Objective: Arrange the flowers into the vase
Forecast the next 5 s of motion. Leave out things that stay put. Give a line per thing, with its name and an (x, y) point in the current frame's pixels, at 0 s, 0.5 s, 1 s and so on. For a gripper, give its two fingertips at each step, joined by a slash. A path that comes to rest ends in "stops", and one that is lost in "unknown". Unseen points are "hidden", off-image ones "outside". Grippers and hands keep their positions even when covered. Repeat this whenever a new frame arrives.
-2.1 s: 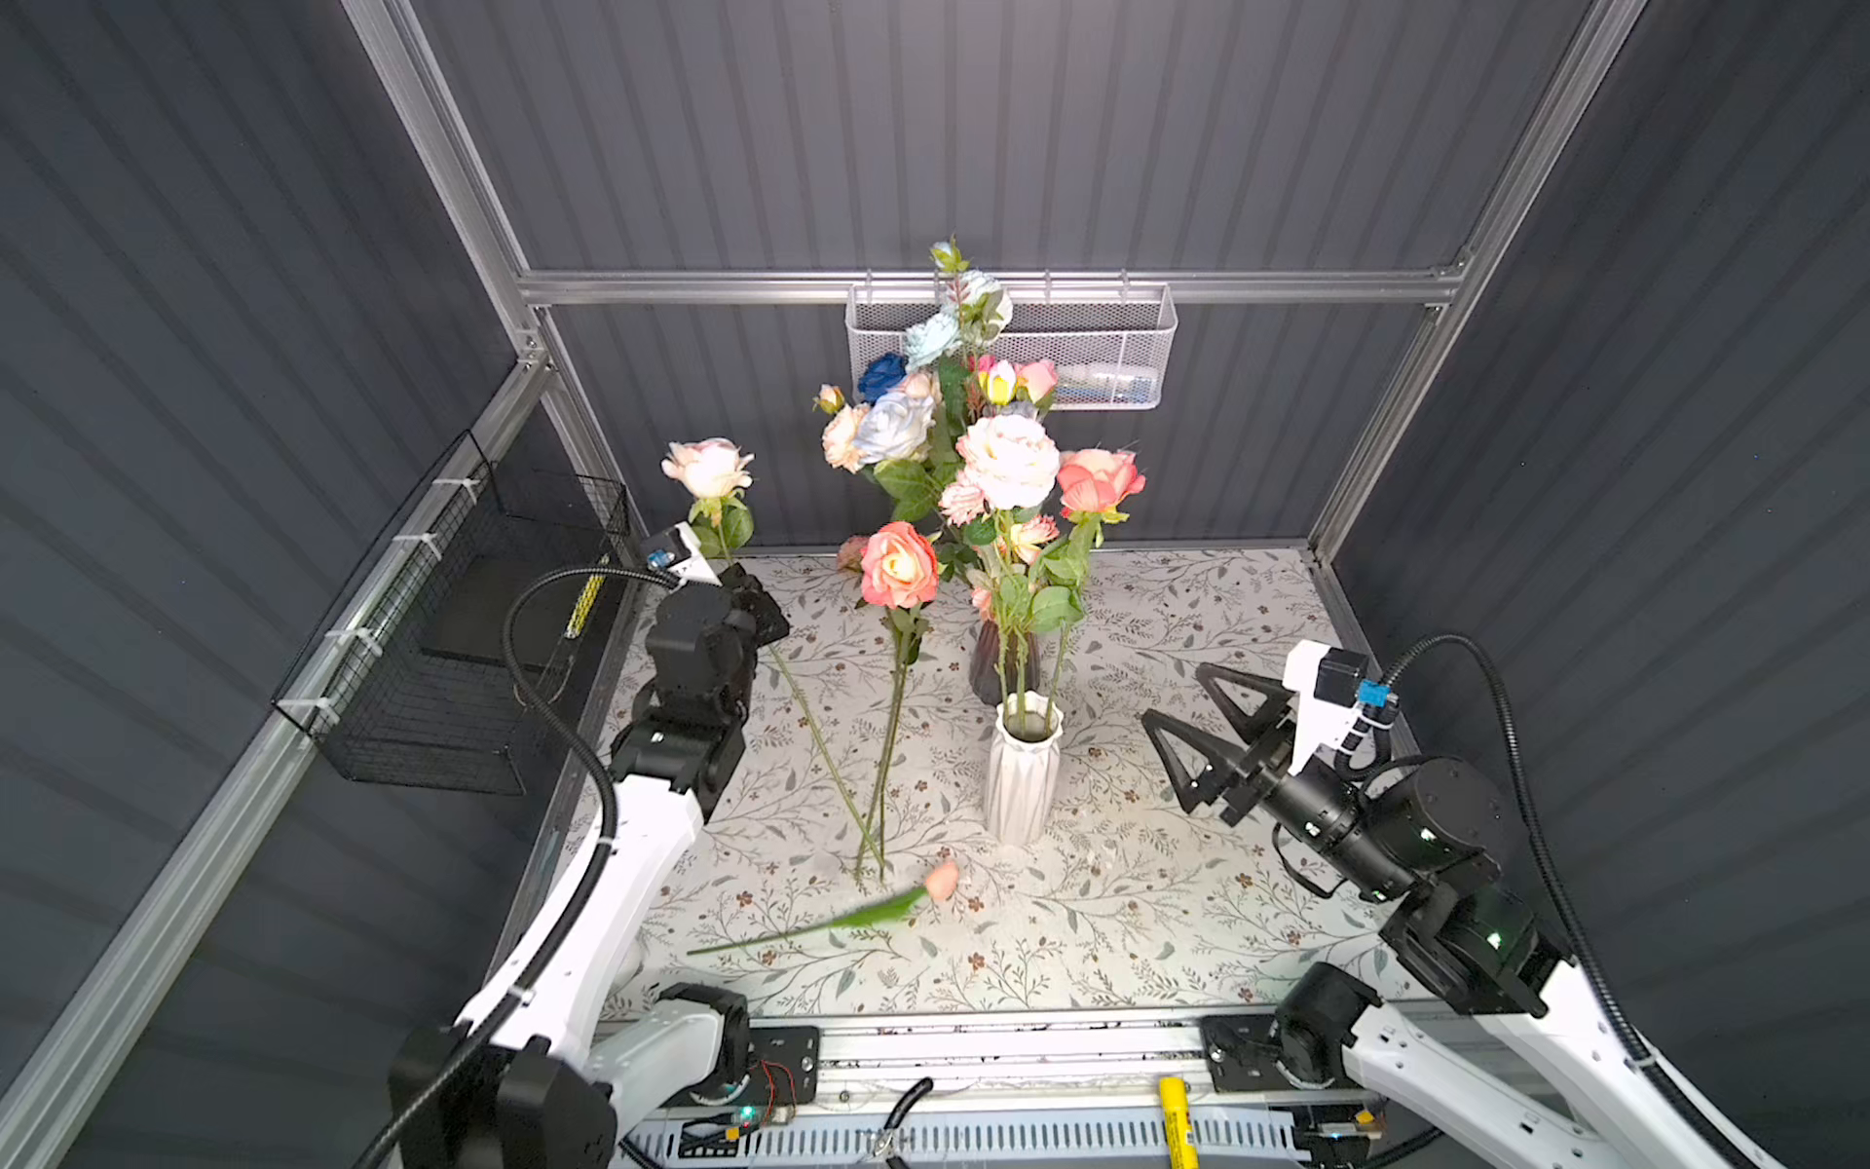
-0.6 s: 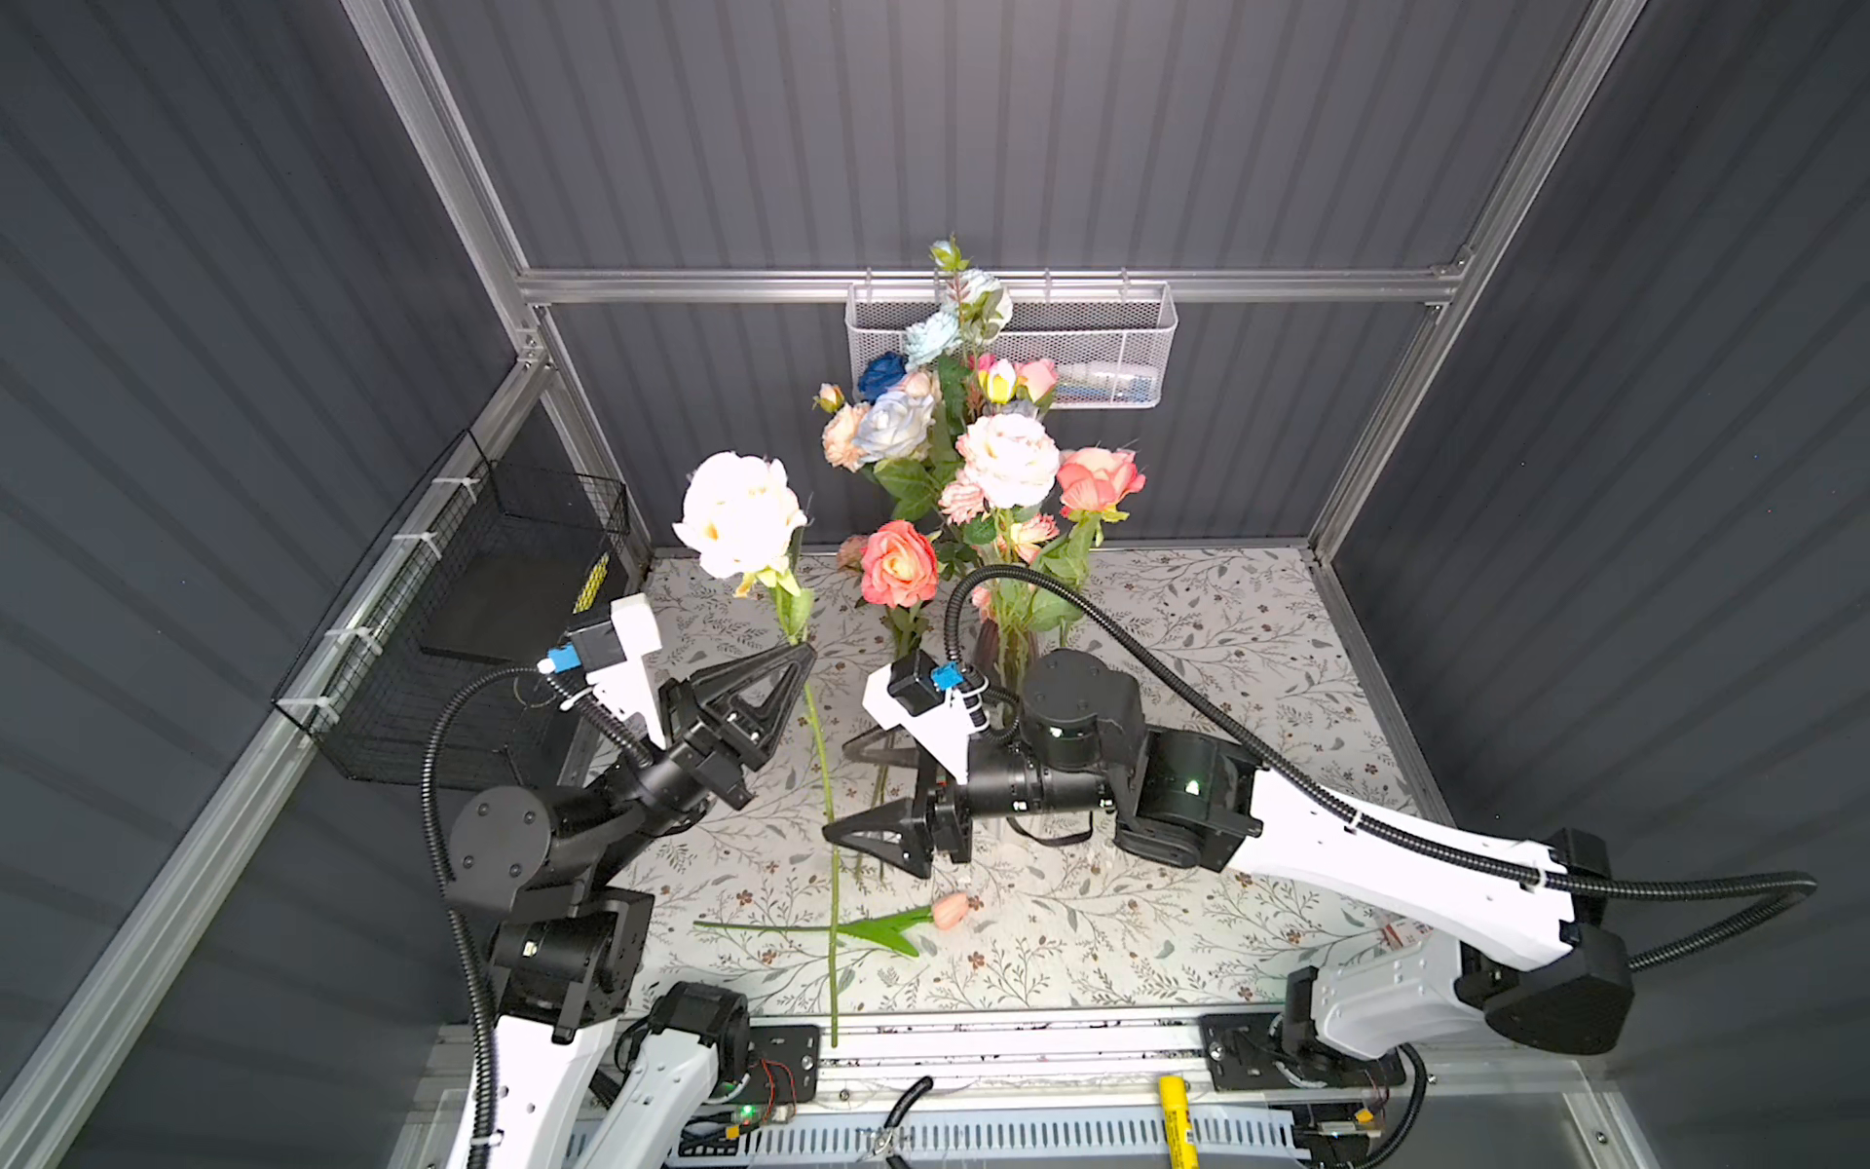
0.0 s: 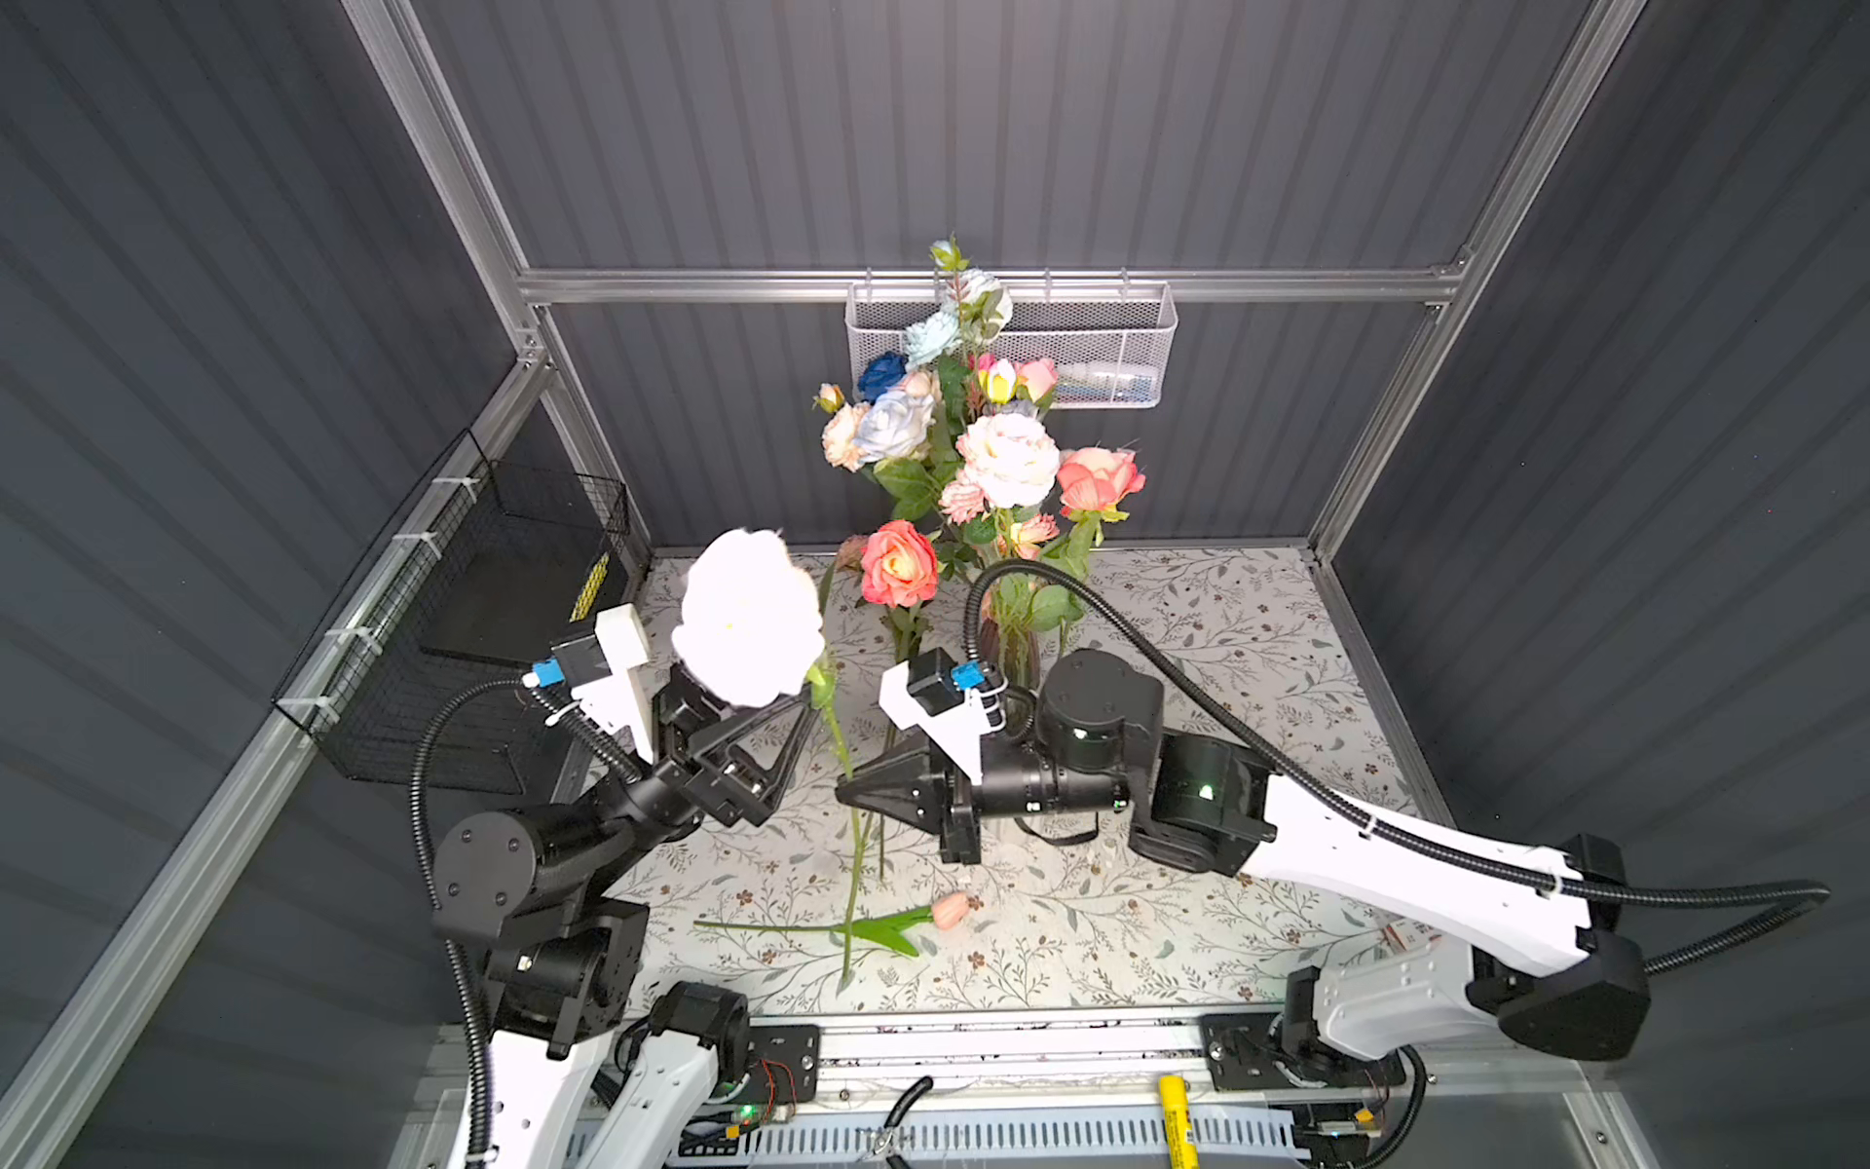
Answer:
white rose with long stem: (804, 731) (1113, 631) (1178, 526) (1046, 584) (988, 641) (975, 637) stops
peach peony spray with bud: (885, 684) (885, 684) (885, 684) (885, 684) (885, 684) (885, 684) (885, 684) (885, 684) (883, 682) (877, 681) (823, 650)
robot's left gripper: (796, 631)/(822, 682) (746, 639)/(800, 652) (749, 657)/(807, 658) (754, 663)/(813, 660) (772, 670)/(831, 657) (824, 703)/(863, 687) (868, 706)/(888, 699) (889, 669)/(902, 667) (888, 678)/(897, 677) (875, 680)/(877, 680) (822, 649)/(824, 648)
robot's right gripper: (842, 783)/(842, 781) (1068, 698)/(1068, 696) (1149, 574)/(1151, 573) (1065, 628)/(1072, 622) (1068, 655)/(1110, 619) (1139, 690)/(1181, 645) (1153, 703)/(1194, 655) (1163, 711)/(1204, 664) (1164, 711)/(1205, 664) (1168, 712)/(1209, 665) (1182, 717)/(1223, 667)

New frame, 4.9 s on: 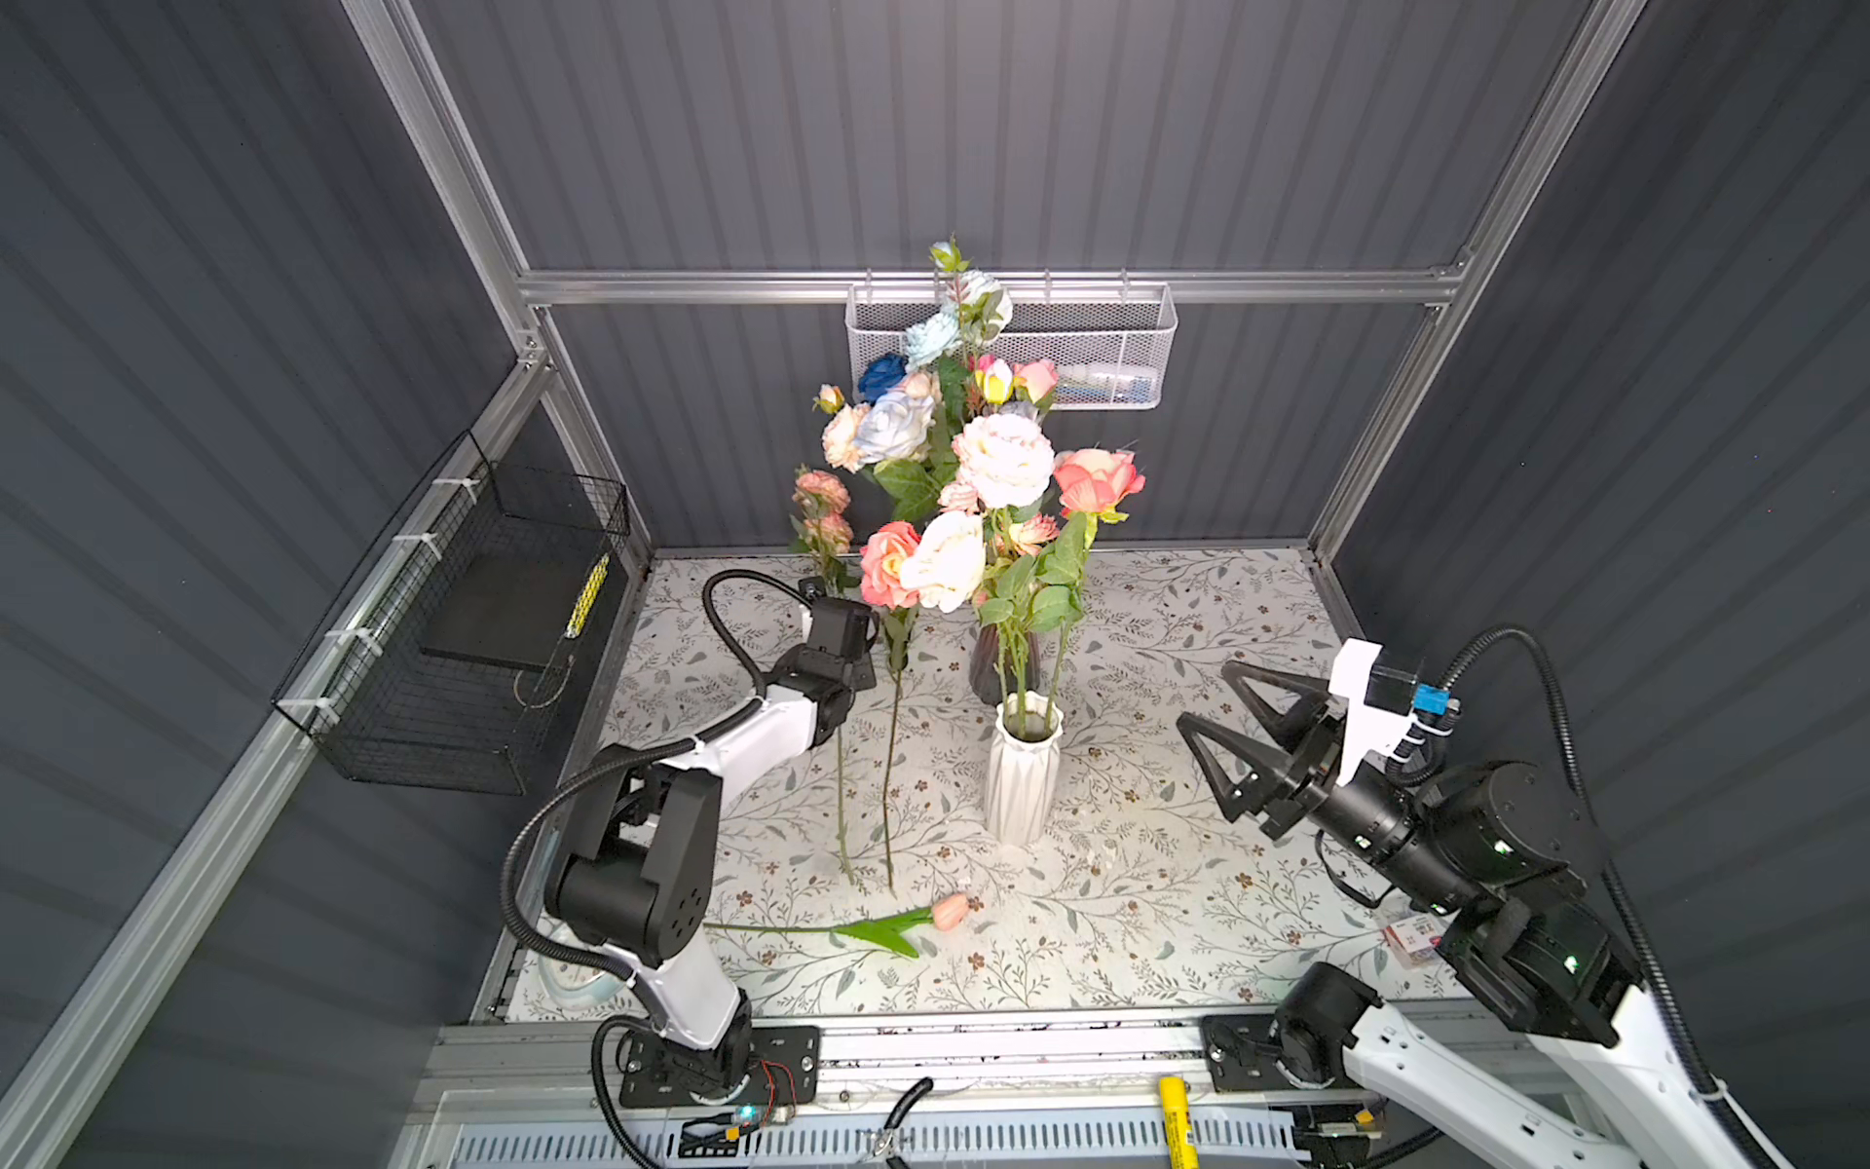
peach peony spray with bud: (833, 658) (762, 602) (742, 547) (857, 497) (907, 492) (974, 473) (1164, 408) (1231, 366) (1165, 357) (1199, 326) (1062, 469)
robot's left gripper: (831, 653)/(833, 652) (755, 611)/(757, 610) (758, 601)/(760, 601) (859, 642)/(860, 644) (892, 651)/(892, 653) (893, 643)/(895, 661) (844, 614)/(884, 663) (830, 625)/(883, 661) stops
robot's right gripper: (1181, 717)/(1221, 667) (1184, 722)/(1223, 668) (1112, 712)/(1128, 651) (990, 732)/(991, 652) (909, 677)/(915, 615) (910, 625)/(910, 624) (1087, 623)/(1087, 621) (1207, 546)/(1208, 544) (1142, 513)/(1143, 512) (1174, 491)/(1175, 490) (1079, 559)/(1080, 558)

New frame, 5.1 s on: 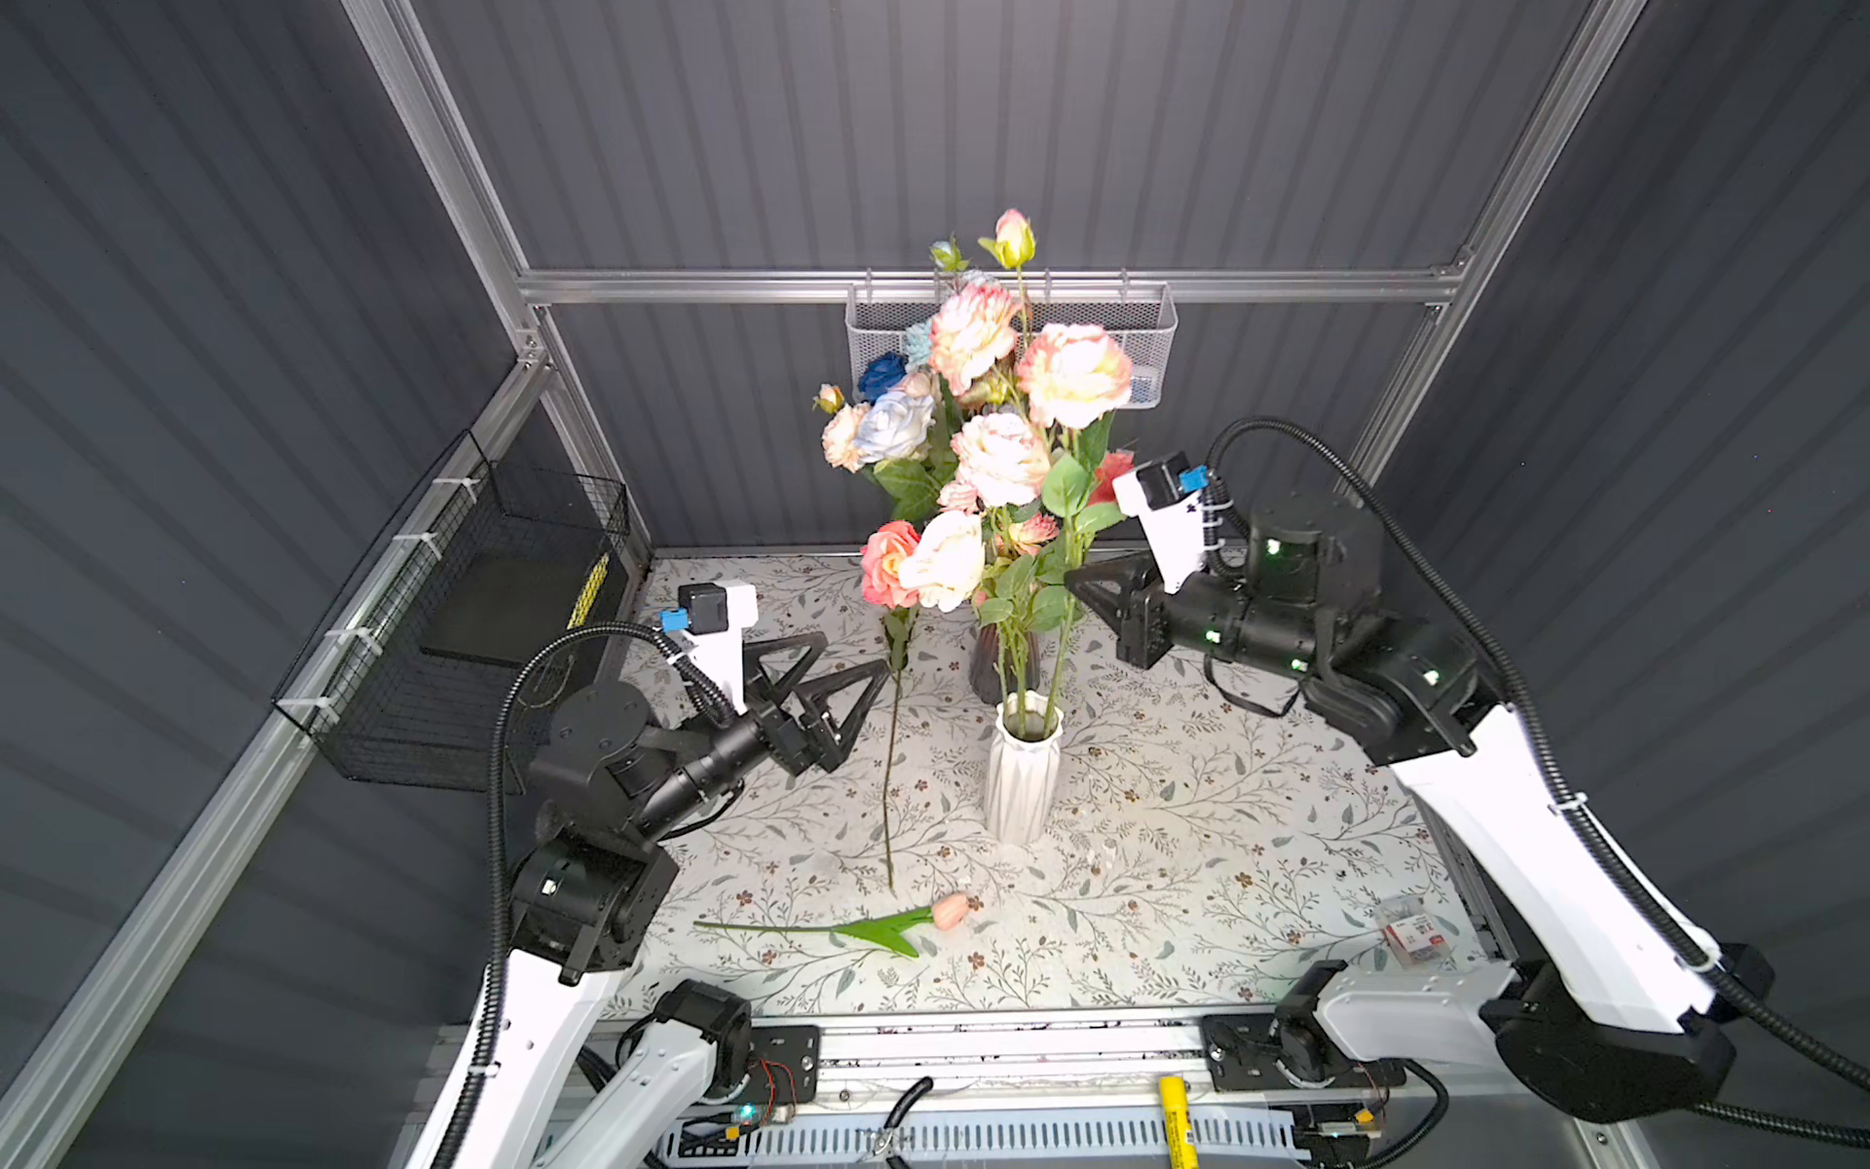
pale pink rose with leaves: (894, 719) (894, 719) (894, 719) (894, 719) (894, 719) (865, 711) (816, 697) (767, 683) (770, 674) (791, 660) (803, 655)
robot's left gripper: (828, 638)/(886, 665) (831, 674)/(892, 682) (855, 727)/(898, 716) (873, 694)/(908, 688) (882, 680)/(910, 679) (880, 679)/(882, 679) (824, 652)/(826, 652) (756, 621)/(758, 620) (778, 643)/(781, 644) (811, 649)/(813, 651) (822, 645)/(824, 647)
robot's right gripper: (1069, 576)/(1070, 576) (1068, 634)/(1105, 605) (1136, 679)/(1171, 638) (1177, 697)/(1214, 653) (1202, 710)/(1238, 664) (1211, 717)/(1248, 671) (1212, 716)/(1248, 669) (1199, 711)/(1231, 660) (1064, 749)/(1073, 693) (879, 819)/(885, 745) (803, 768)/(806, 725)

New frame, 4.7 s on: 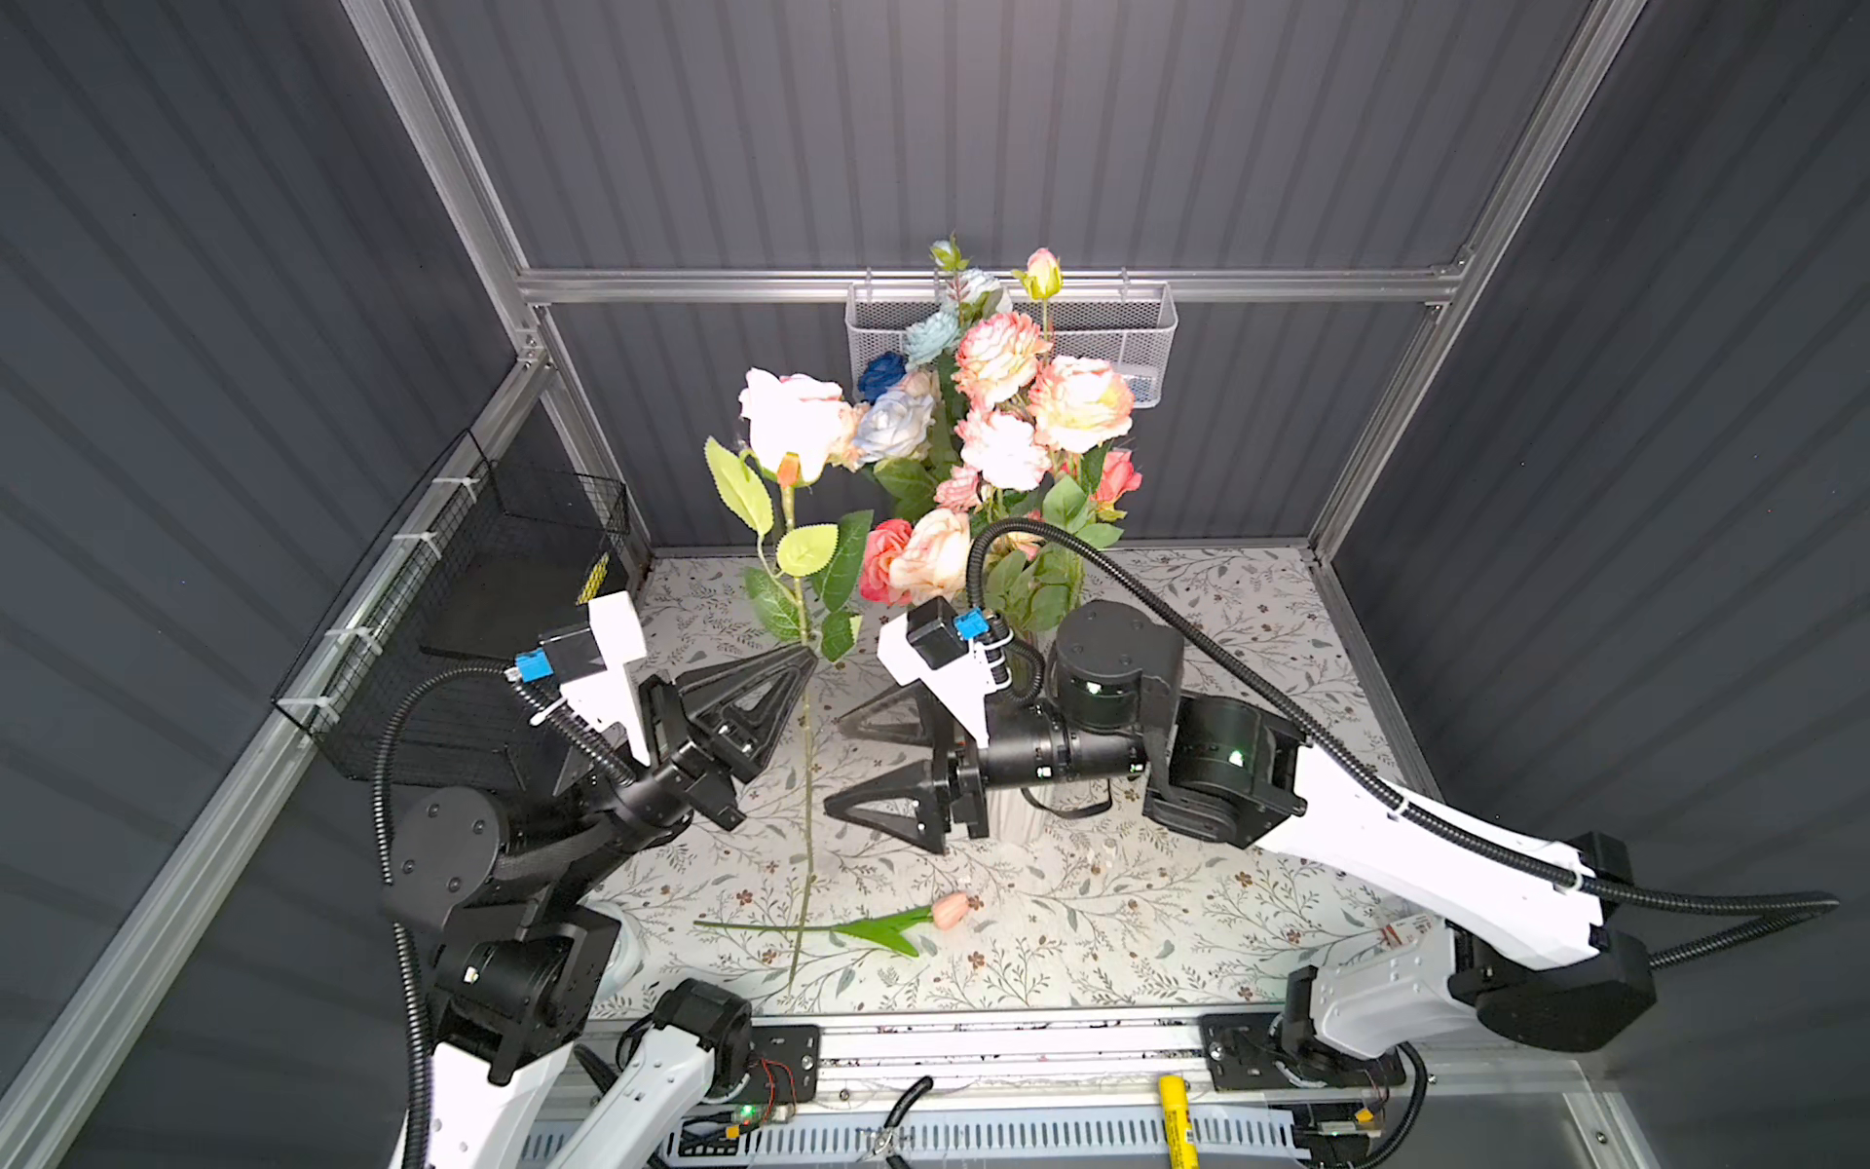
pale pink rose with leaves: (798, 655) (807, 655) (1040, 617) (1242, 545) (1166, 540) (1058, 612) (1034, 643) stops
pink tulip: (844, 926) (844, 926) (844, 926) (844, 926) (844, 926) (844, 926) (844, 926) (844, 926) (845, 914) (849, 850) (853, 786)
robot's left gripper: (815, 648)/(817, 651) (824, 642)/(828, 649) (761, 623)/(812, 671) (752, 647)/(815, 671) (754, 651)/(818, 673) (771, 654)/(836, 668) (802, 694)/(861, 691) (841, 860)/(894, 846) (868, 968)/(922, 953) (890, 923)/(937, 902) (841, 764)/(878, 739)
robot's right gripper: (835, 798)/(843, 724) (801, 742)/(801, 741) (982, 737)/(983, 735) (1135, 638)/(1136, 637) (1103, 584)/(1104, 583) (1031, 678)/(1072, 638) (1090, 721)/(1130, 672) (1116, 751)/(1156, 703) (1122, 754)/(1163, 709) (1146, 760)/(1189, 712) (1155, 765)/(1200, 716)

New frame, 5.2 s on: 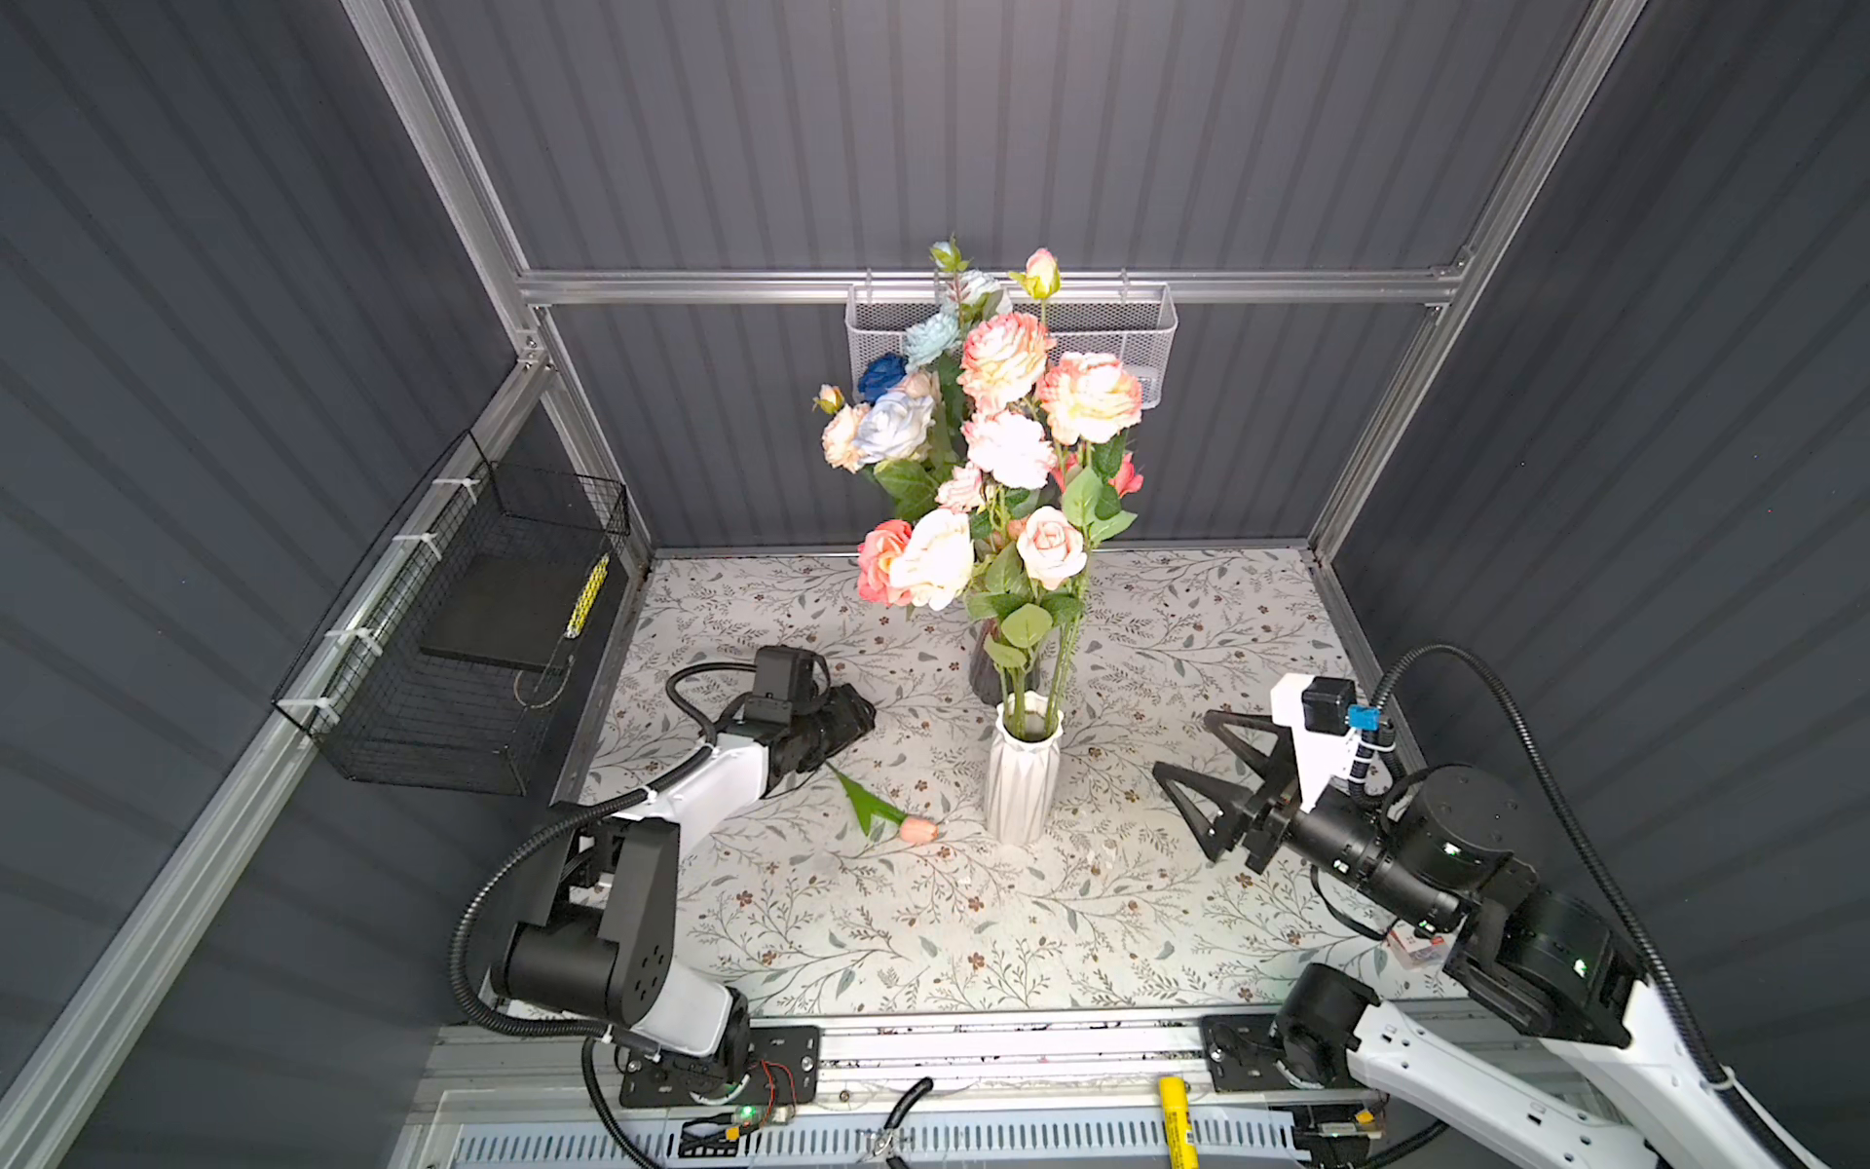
pink tulip: (853, 786) (850, 791) (836, 810) (836, 810) hidden hidden (815, 728) (815, 728) (815, 728) (826, 745) (845, 774)
robot's left gripper: (836, 734)/(871, 709) (818, 721)/(850, 694) (802, 827)/(840, 799) (877, 872)/(909, 859) (922, 803)/(933, 798) (826, 672)/(857, 654) (740, 698)/(769, 674) (734, 722)/(761, 699) (730, 727)/(756, 704) (728, 733)/(755, 710) (762, 785)/(789, 761)

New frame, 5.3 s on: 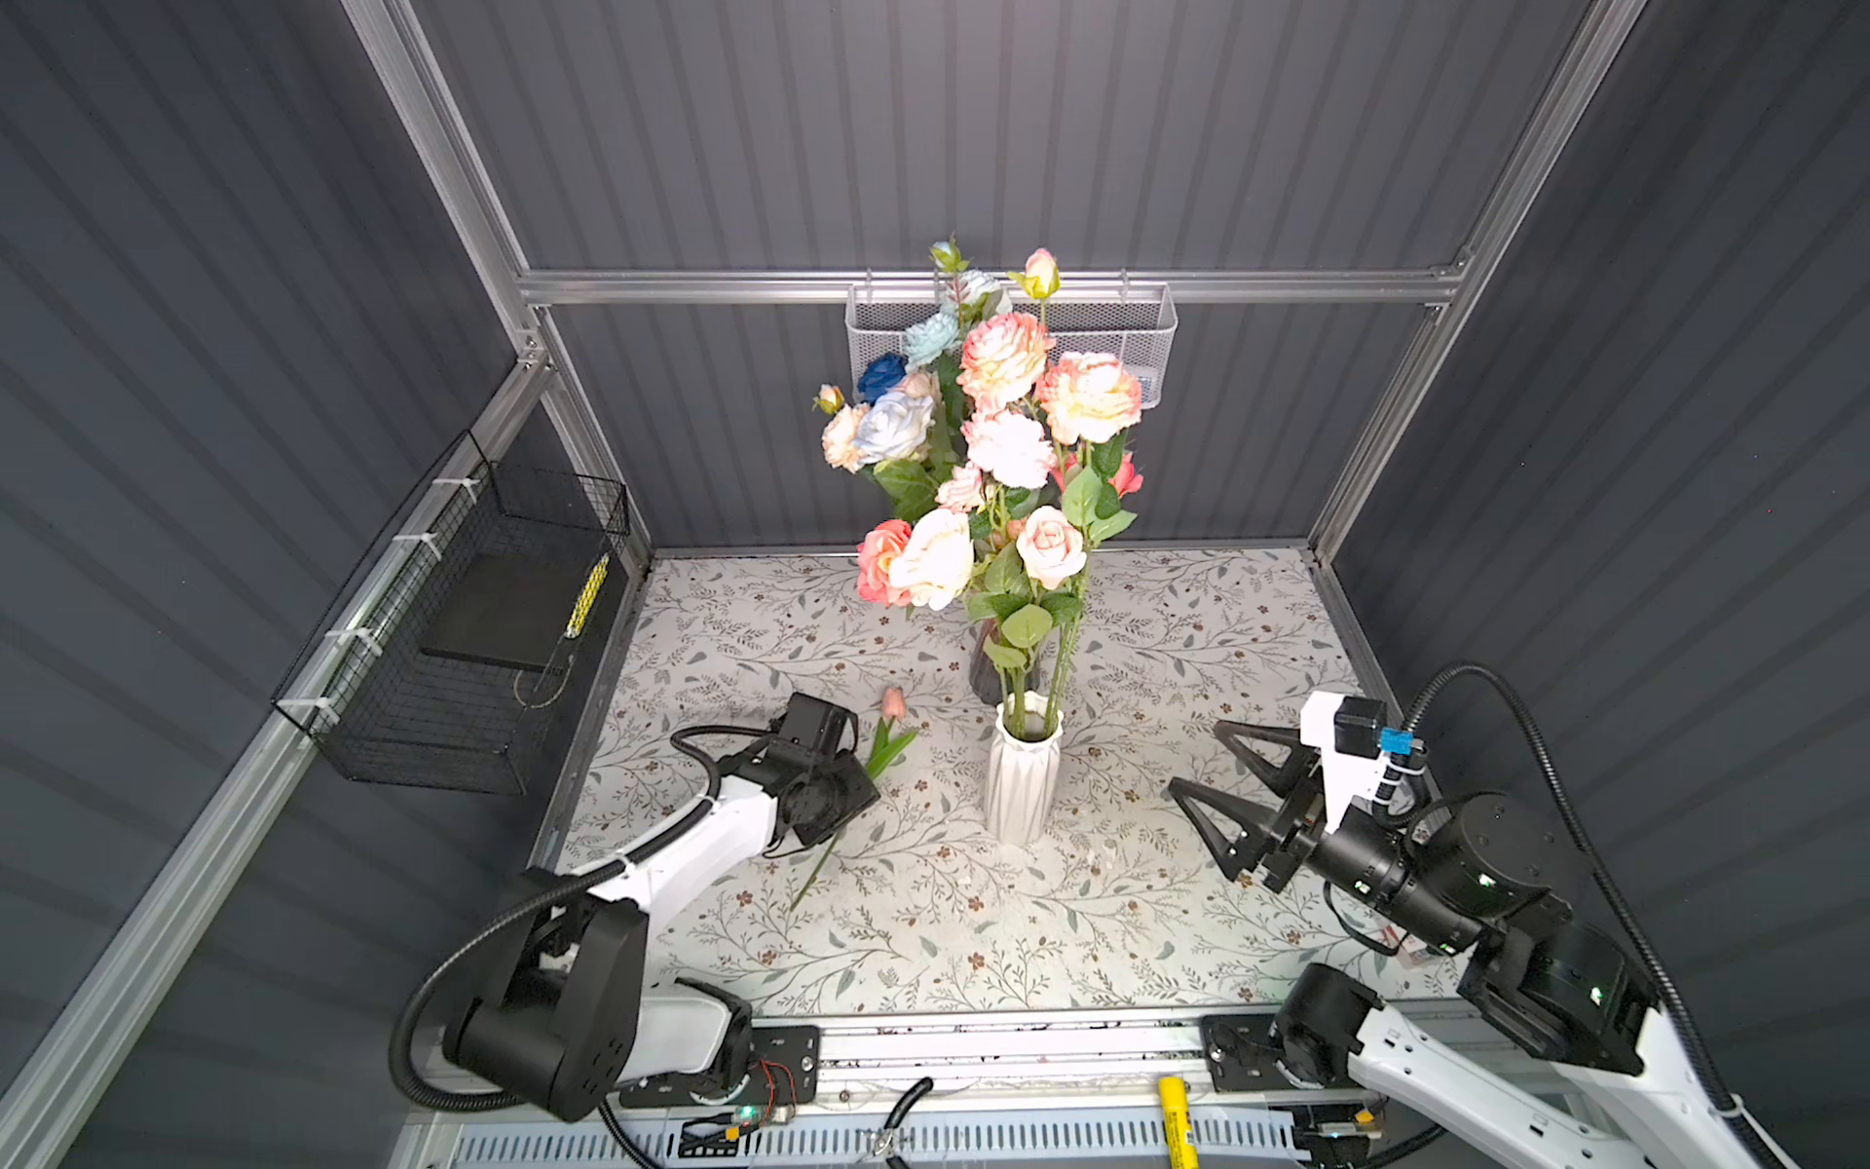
pink tulip: (856, 792) (856, 792) (856, 792) (861, 801) (857, 804) (845, 759) (832, 704) (818, 649) (868, 666) (961, 672) (1090, 620)
robot's left gripper: (841, 811)/(870, 788) (840, 814)/(877, 807) (826, 820)/(865, 822) (853, 825)/(864, 825) (868, 838)/(869, 838) (845, 775)/(847, 775) (816, 699)/(817, 699) (855, 731)/(857, 732) (895, 750)/(896, 751) (866, 706)/(913, 758) (804, 710)/(869, 734)
robot's right gripper: (1172, 780)/(1213, 726) (1172, 781)/(1212, 727) (1177, 783)/(1215, 729) (1178, 781)/(1218, 727) (1175, 779)/(1214, 726) (1167, 775)/(1206, 721) (1083, 782)/(1099, 718) (910, 780)/(926, 703) (870, 712)/(879, 679) (965, 702)/(966, 699) (1078, 642)/(1080, 639)

